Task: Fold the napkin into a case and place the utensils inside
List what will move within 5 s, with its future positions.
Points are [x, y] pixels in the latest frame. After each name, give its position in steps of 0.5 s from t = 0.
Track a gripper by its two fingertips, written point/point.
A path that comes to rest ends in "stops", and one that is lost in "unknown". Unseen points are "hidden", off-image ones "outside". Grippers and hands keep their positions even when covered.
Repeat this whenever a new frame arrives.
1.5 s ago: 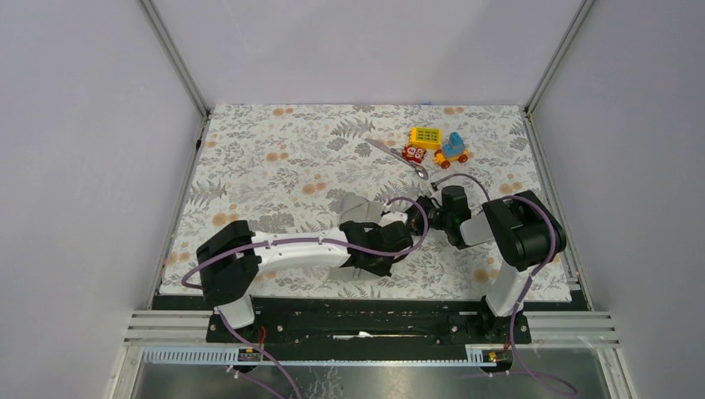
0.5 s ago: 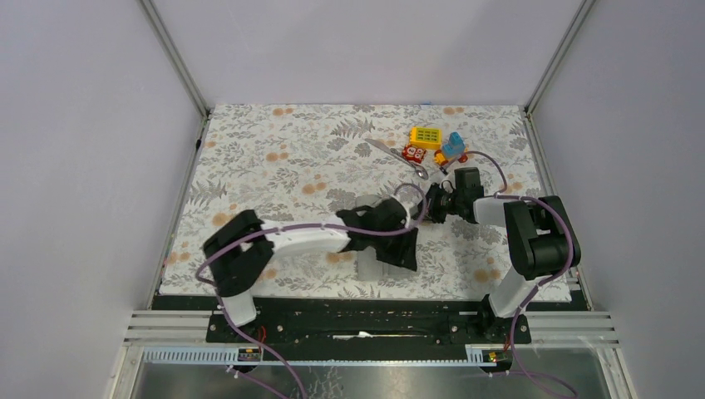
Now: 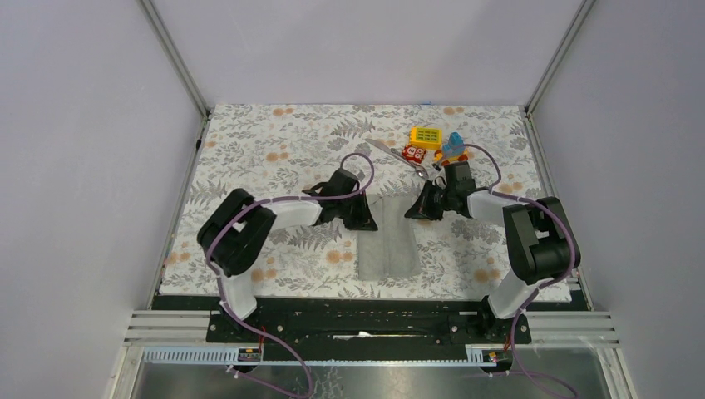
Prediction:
grey cloth napkin: [388, 237] [383, 237] [378, 237] [375, 237] [372, 236] stops
robot's left gripper: [377, 228]/[377, 228] [380, 225]/[380, 225] [374, 226]/[378, 225] [356, 233]/[360, 233] [359, 234]/[360, 234] [343, 240]/[355, 237] [349, 238]/[366, 233] [354, 234]/[360, 232] stops
robot's right gripper: [406, 215]/[406, 215] [389, 212]/[389, 212] [374, 212]/[374, 212] [374, 210]/[374, 210] [362, 218]/[362, 218] [362, 217]/[362, 217] [361, 216]/[361, 216] [360, 215]/[361, 215] [354, 203]/[371, 206] [355, 203]/[371, 206] [356, 196]/[370, 198]

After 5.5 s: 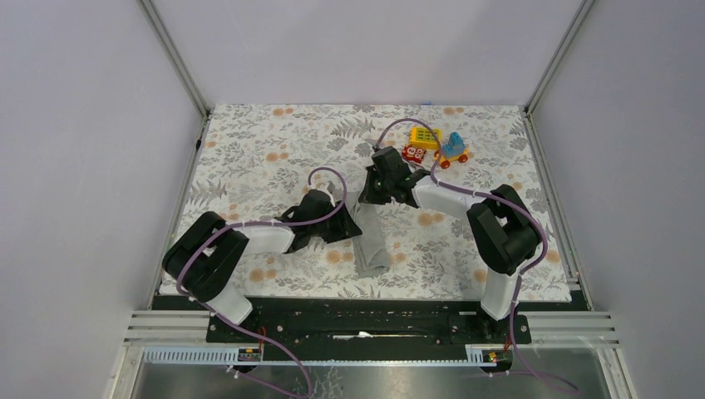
robot's left gripper: [350, 235]/[360, 232] [329, 214]/[342, 210] [346, 204]/[353, 204] stops
robot's right gripper: [361, 200]/[361, 200] [357, 207]/[357, 207] [356, 203]/[356, 203] [356, 204]/[356, 204] [352, 206]/[352, 206] [350, 211]/[350, 211] [353, 206]/[358, 207] [350, 201]/[354, 202] [347, 203]/[355, 205] [350, 204]/[350, 204] [350, 208]/[350, 208]

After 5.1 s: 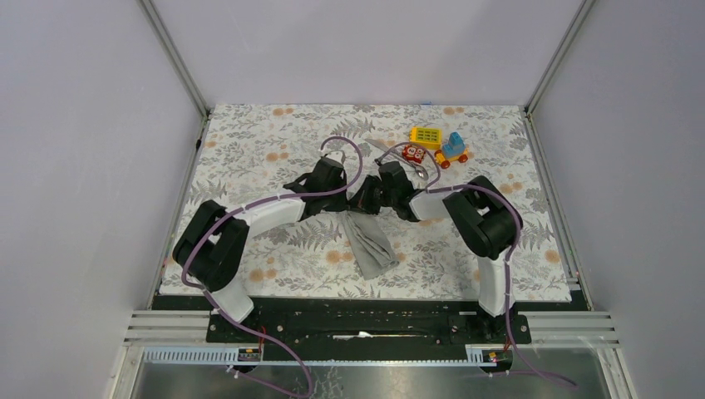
robot's left gripper: [348, 204]/[348, 204] [342, 205]/[342, 205] [341, 210]/[341, 210] [338, 213]/[338, 213] [340, 214]/[340, 214] [338, 215]/[338, 215] [317, 215]/[321, 214] [329, 214]/[332, 213] [332, 211]/[335, 210] [342, 207]/[346, 206] [335, 229]/[346, 225]
robot's right gripper: [344, 206]/[344, 206] [344, 208]/[347, 212] [347, 207]/[347, 207] [334, 207]/[334, 207] [347, 210]/[347, 210] [338, 212]/[338, 212] [338, 212]/[338, 212] [335, 212]/[335, 212] [350, 214]/[354, 215] [360, 231]/[363, 231] [357, 232]/[376, 225]

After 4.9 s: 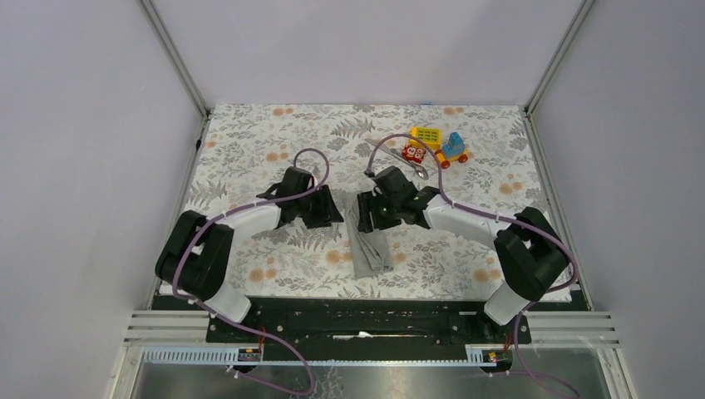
robot's left gripper: [332, 224]/[343, 220] [346, 250]/[354, 247] [348, 252]/[352, 250] [357, 254]/[358, 253] [358, 253]/[358, 253] [347, 251]/[349, 250] [353, 211]/[355, 210] [355, 215]/[355, 215] stops
robot's right gripper: [359, 229]/[376, 225] [359, 248]/[375, 237] [363, 247]/[373, 240] [366, 241]/[366, 241] [357, 245]/[357, 245] [360, 247]/[360, 247] [359, 246]/[359, 246] [358, 248]/[358, 247] [351, 246]/[357, 244] [355, 261]/[367, 256] [345, 245]/[365, 234]

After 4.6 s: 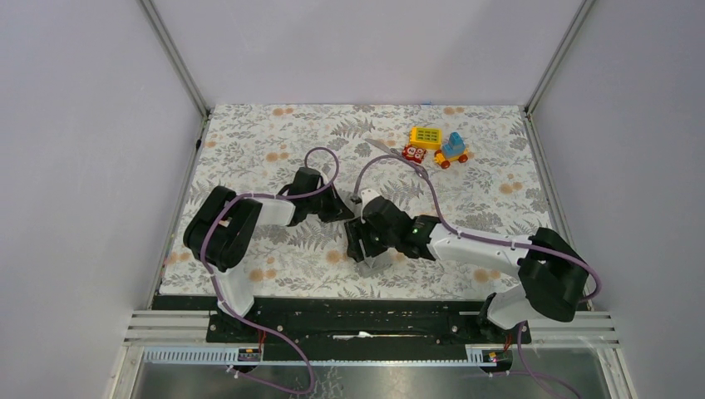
grey cloth napkin: [366, 231] [355, 226] [351, 227] [337, 246] [330, 260] [338, 256] [338, 253] [337, 239] [337, 232] [336, 231] [328, 228]
robot's left gripper: [352, 215]/[352, 215] [351, 215]/[351, 215] [350, 215]/[350, 215] [324, 194]/[334, 189] [295, 190]/[308, 186] [312, 216]/[321, 211] [322, 217]/[324, 216] [312, 224]/[312, 224] [289, 234]/[299, 226] [334, 227]/[351, 231] [329, 237]/[343, 242]
robot's right gripper: [348, 253]/[366, 244] [345, 248]/[362, 237] [352, 242]/[357, 240] [351, 249]/[351, 249] [331, 253]/[331, 253] [350, 233]/[359, 237] [353, 258]/[359, 257] [369, 239]/[379, 236] [343, 200]/[367, 194] [396, 223]/[418, 229] [398, 224]/[420, 229]

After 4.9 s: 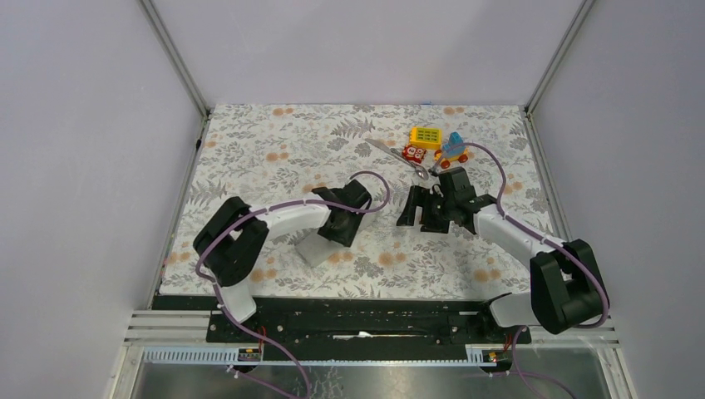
grey cloth napkin: [335, 233] [286, 201] [253, 180] [246, 175] hidden hidden hidden hidden hidden [242, 172] [242, 172]
metal spoon: [410, 164] [410, 164] [410, 164] [410, 164] [410, 164] [410, 164] [404, 169] [396, 175] [388, 180] [364, 218] [349, 244]
robot's left gripper: [330, 238]/[344, 243] [287, 204]/[299, 203] [244, 179]/[254, 179] [232, 184]/[249, 184] [265, 158]/[289, 152] [295, 198]/[314, 196] [299, 202]/[317, 200] [299, 202]/[317, 199] [299, 203]/[317, 200] [299, 203]/[317, 201] [299, 215]/[316, 213]
robot's right gripper: [398, 223]/[420, 228] [396, 227]/[418, 231] [395, 230]/[415, 234] [396, 234]/[417, 237] [405, 202]/[431, 211] [403, 166]/[427, 161] [416, 180]/[435, 171] [414, 175]/[421, 171] [409, 187]/[409, 187] [376, 230]/[376, 230] [363, 244]/[371, 231]

